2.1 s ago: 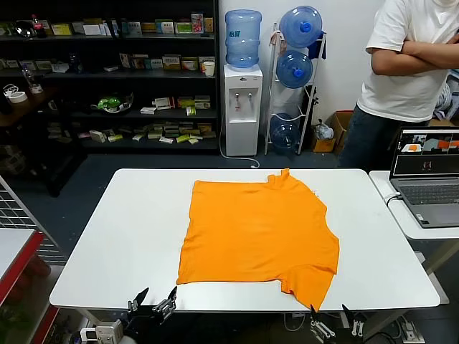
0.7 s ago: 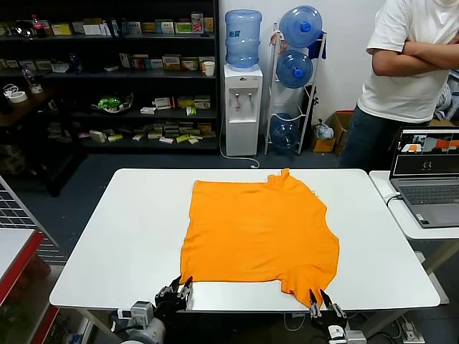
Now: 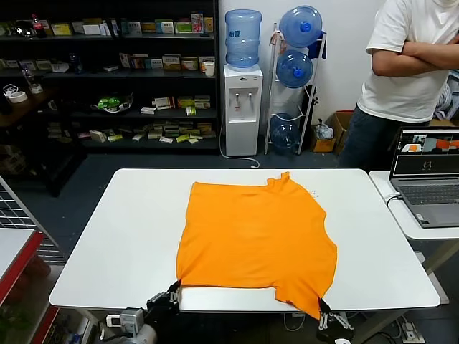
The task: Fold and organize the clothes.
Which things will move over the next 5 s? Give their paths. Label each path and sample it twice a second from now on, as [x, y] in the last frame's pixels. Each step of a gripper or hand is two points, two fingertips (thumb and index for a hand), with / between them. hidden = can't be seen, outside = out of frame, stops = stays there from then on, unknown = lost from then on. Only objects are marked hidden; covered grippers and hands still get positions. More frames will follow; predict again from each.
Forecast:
orange T-shirt: [259, 240] [256, 245] [255, 233] [254, 228] [254, 228] [254, 228] [254, 228] [254, 228] [252, 232] [248, 250] [247, 257]
left gripper: [179, 280]/[181, 281] [175, 275]/[177, 276] [180, 247]/[182, 248] [181, 237]/[187, 238] [175, 246]/[191, 248] [174, 249]/[196, 251] [175, 250]/[195, 252] [176, 252]/[188, 250] [180, 252]/[182, 252] [173, 275]/[175, 276] [159, 264]/[172, 265]
right gripper: [318, 297]/[320, 297] [323, 290]/[324, 290] [320, 252]/[322, 252] [317, 240]/[324, 240] [313, 254]/[334, 253] [315, 263]/[341, 261] [318, 267]/[341, 265] [322, 264]/[334, 266] [328, 270]/[330, 270] [329, 290]/[331, 290] [325, 277]/[338, 276]

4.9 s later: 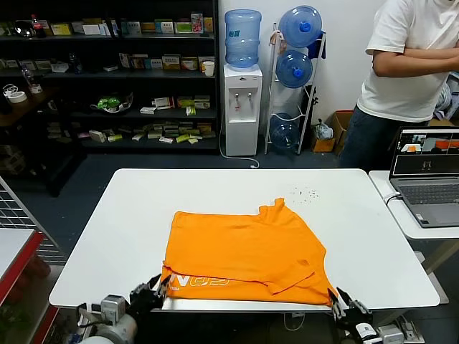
orange T-shirt: [247, 257] [247, 257] [247, 257] [247, 257] [247, 257] [247, 257] [246, 257] [243, 258] [242, 264] [242, 269] [243, 270]
left gripper: [161, 274]/[171, 274] [154, 224]/[179, 225] [164, 209]/[186, 209] [168, 210]/[187, 211] [172, 211]/[189, 213] [176, 213]/[186, 214] [177, 214]/[180, 214] [170, 218]/[172, 218] [173, 230]/[175, 230] [174, 238]/[176, 238] [171, 241]/[175, 241]
right gripper: [328, 288]/[337, 287] [313, 231]/[339, 230] [287, 197]/[310, 199] [282, 201]/[301, 202] [278, 204]/[293, 205] [277, 207]/[285, 207] [283, 211]/[286, 211] [291, 217]/[293, 217] [301, 233]/[303, 233] [304, 247]/[307, 248] [304, 252]/[310, 252]

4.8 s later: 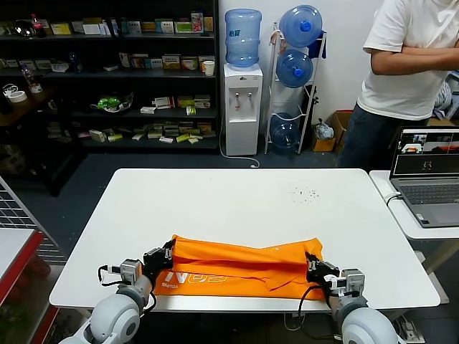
orange T-shirt: [242, 269] [243, 272] [243, 272] [243, 272] [243, 272] [235, 270] [189, 264] [167, 260] [174, 259] [183, 260] [188, 261]
left gripper: [173, 239]/[175, 239] [169, 243]/[176, 244] [158, 250]/[181, 252] [163, 255]/[179, 256] [169, 261]/[176, 261] [162, 254]/[164, 254] [116, 244]/[118, 244] [111, 242]/[113, 243] [146, 244]/[148, 245] [184, 242]/[187, 243] [202, 241]/[208, 241]
right gripper: [305, 252]/[307, 252] [303, 253]/[314, 253] [302, 259]/[330, 258] [305, 261]/[334, 260] [307, 262]/[336, 261] [305, 259]/[334, 259] [301, 256]/[329, 256] [301, 258]/[329, 258] [306, 264]/[334, 264] [306, 267]/[334, 267] [305, 268]/[334, 269]
hand on the left: outside outside outside outside outside outside outside outside outside [442, 72]/[444, 89] [390, 92]/[389, 101]
hand on the right: outside outside outside outside outside outside outside outside outside [377, 57]/[373, 66] [399, 81]/[399, 87]

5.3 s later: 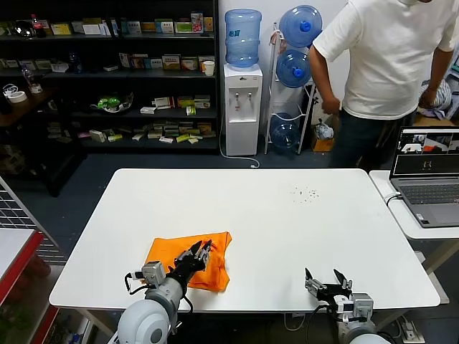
orange T-shirt: [188, 262] [188, 262] [188, 262] [188, 262] [188, 262] [174, 257] [155, 251] [139, 245] [139, 244] [159, 245] [198, 247]
left gripper: [202, 241]/[212, 240] [170, 245]/[193, 243] [147, 248]/[170, 249] [140, 251]/[159, 253] [145, 255]/[156, 256] [135, 248]/[141, 249] [119, 237]/[123, 238] [108, 228]/[110, 229] [130, 227]/[132, 228] [168, 229]/[171, 229] [222, 232]/[224, 233]
right gripper: [305, 267]/[334, 269] [300, 267]/[328, 267] [300, 267]/[328, 267] [301, 269]/[329, 270] [302, 271]/[331, 272] [300, 270]/[329, 270] [297, 268]/[326, 268] [295, 266]/[323, 265] [298, 263]/[326, 263] [302, 262]/[331, 263] [307, 262]/[336, 263]
hand on the left: [339, 111]/[334, 114] [369, 122]/[362, 121] [424, 124]/[418, 126] [454, 125]/[448, 128] outside outside outside outside outside outside outside

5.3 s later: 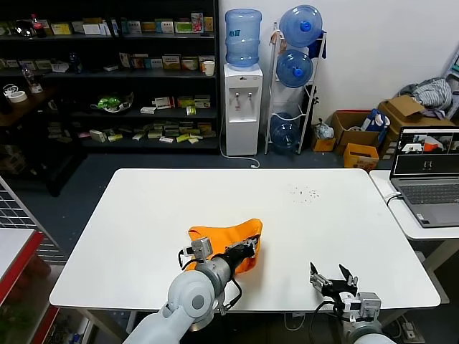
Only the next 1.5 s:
orange T-shirt: [224, 249] [227, 251] [231, 254] [234, 255]
left gripper: [257, 235]/[260, 235] [215, 236]/[227, 237] [173, 238]/[194, 240] [140, 239]/[168, 242]
right gripper: [311, 262]/[339, 264] [312, 259]/[341, 260] [314, 257]/[343, 256] [316, 255]/[345, 252]

